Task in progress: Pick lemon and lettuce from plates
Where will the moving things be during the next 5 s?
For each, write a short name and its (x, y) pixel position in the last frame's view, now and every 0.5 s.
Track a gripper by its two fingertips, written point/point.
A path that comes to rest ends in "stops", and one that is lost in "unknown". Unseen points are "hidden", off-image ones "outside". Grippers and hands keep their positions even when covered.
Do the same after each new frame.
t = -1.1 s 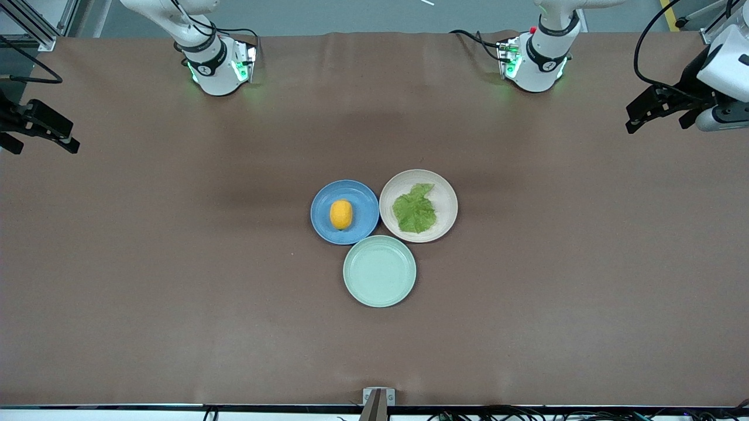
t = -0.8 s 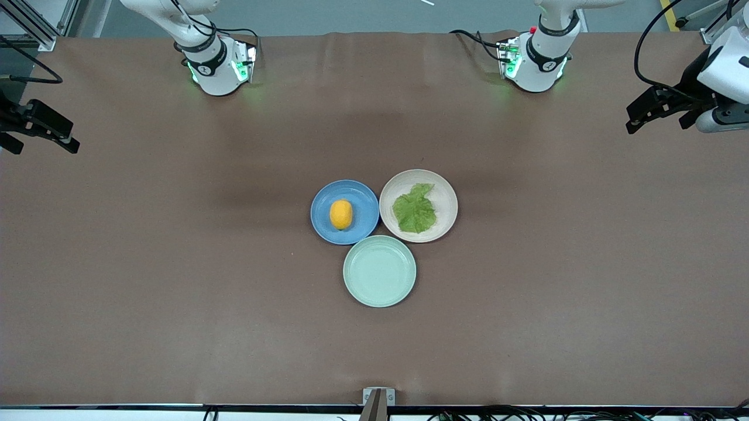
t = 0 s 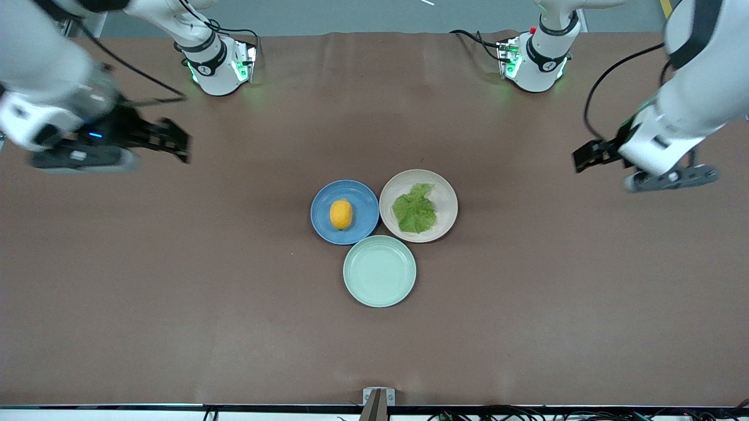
yellow lemon: (341, 214) (341, 214) (341, 214) (341, 214) (342, 215) (343, 216) (339, 216) (270, 216) (231, 218) (191, 220) (160, 222)
green lettuce leaf: (414, 209) (414, 209) (414, 209) (414, 209) (418, 213) (425, 218) (514, 238) (551, 233) (552, 238) (554, 243) (555, 247)
robot's left gripper: (580, 168)/(624, 163) (486, 209)/(520, 196) (439, 219)/(459, 203) (421, 213)/(436, 200) (420, 212)/(430, 203) (429, 223)/(429, 222) (526, 238)/(527, 237) (558, 237)/(559, 236) (563, 250)/(571, 239) (581, 257)/(604, 229) (608, 229)/(648, 212)
robot's right gripper: (135, 161)/(183, 159) (269, 181)/(310, 180) (324, 197)/(359, 194) (320, 208)/(352, 206) (322, 216)/(353, 214) (324, 215)/(352, 213) (329, 214)/(349, 212) (253, 213)/(277, 211) (136, 228)/(160, 226) (146, 222)/(166, 221) (149, 221)/(168, 221)

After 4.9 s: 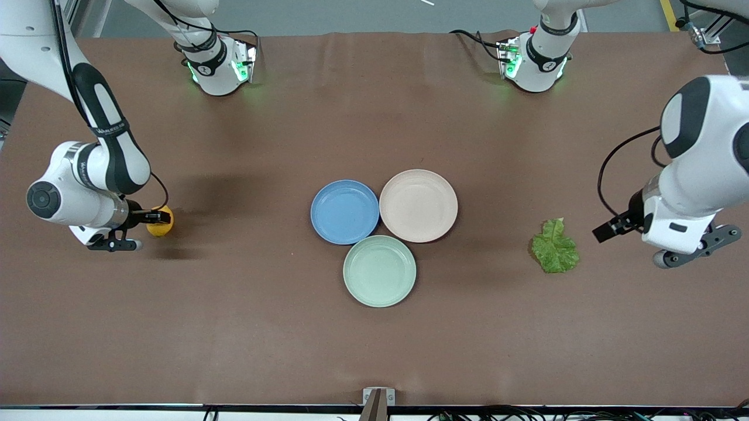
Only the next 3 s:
robot's left gripper: (601, 237)/(639, 219) (631, 201)/(678, 187) (647, 161)/(696, 150) (636, 140)/(684, 130) (639, 138)/(688, 134) (638, 133)/(687, 129) (628, 130)/(678, 127)
robot's right gripper: (147, 219)/(166, 220) (148, 223)/(167, 223) (95, 204)/(132, 203) (62, 165)/(107, 162) (77, 151)/(122, 146) (57, 149)/(104, 145) (49, 148)/(97, 144)

